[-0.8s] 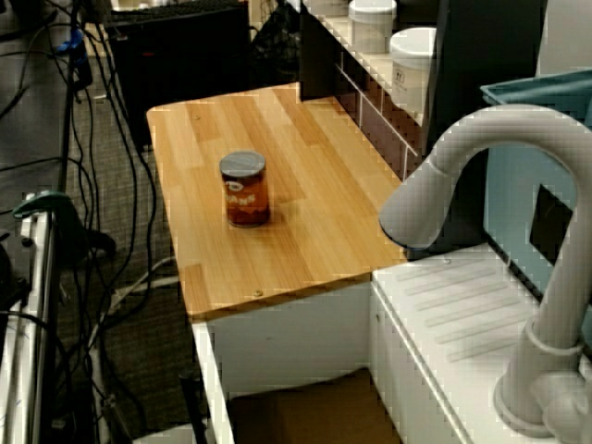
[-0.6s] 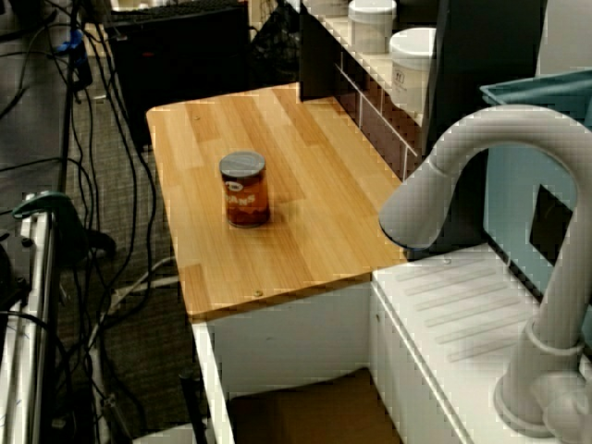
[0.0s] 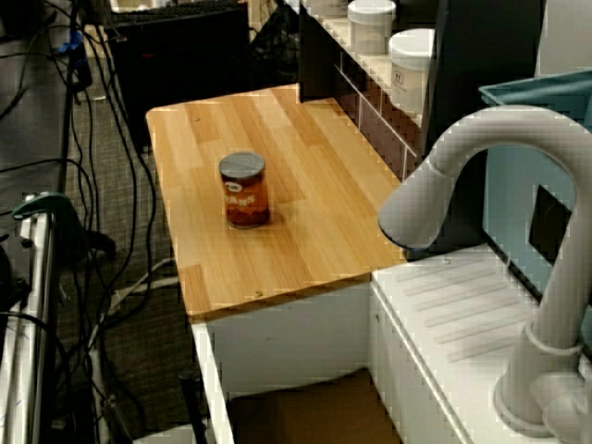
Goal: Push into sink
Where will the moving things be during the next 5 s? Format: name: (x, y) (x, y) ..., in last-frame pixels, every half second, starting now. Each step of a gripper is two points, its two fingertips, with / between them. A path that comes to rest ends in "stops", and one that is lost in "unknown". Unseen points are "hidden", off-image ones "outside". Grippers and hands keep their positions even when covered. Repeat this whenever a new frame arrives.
orange can of beans: (245, 189) (245, 189) (245, 189) (245, 189) (245, 189) (245, 189) (248, 195) (262, 218) (274, 231) (278, 235) (278, 235)
black robot gripper: outside (215, 33)/(211, 28) (216, 60)/(212, 55) (211, 93)/(207, 87) (212, 116)/(208, 109) (216, 136)/(212, 129) (222, 160)/(218, 154) (232, 186)/(228, 179) (235, 193)/(232, 186) (236, 165)/(233, 158) (242, 151)/(239, 145)

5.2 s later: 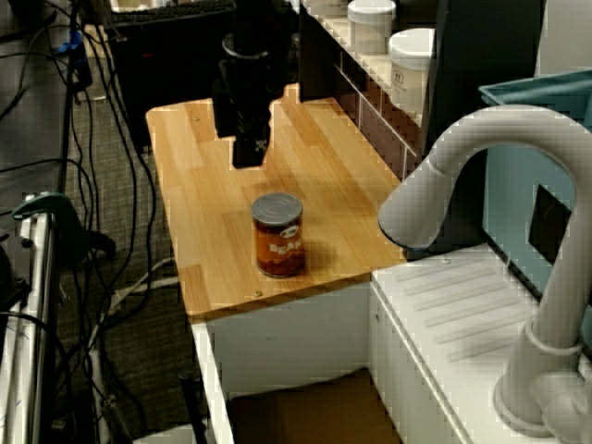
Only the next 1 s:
orange can of beans: (278, 235) (284, 253) (312, 349)
black robot gripper: (248, 166)/(244, 160) (264, 204)/(260, 197) (274, 232)/(270, 225)

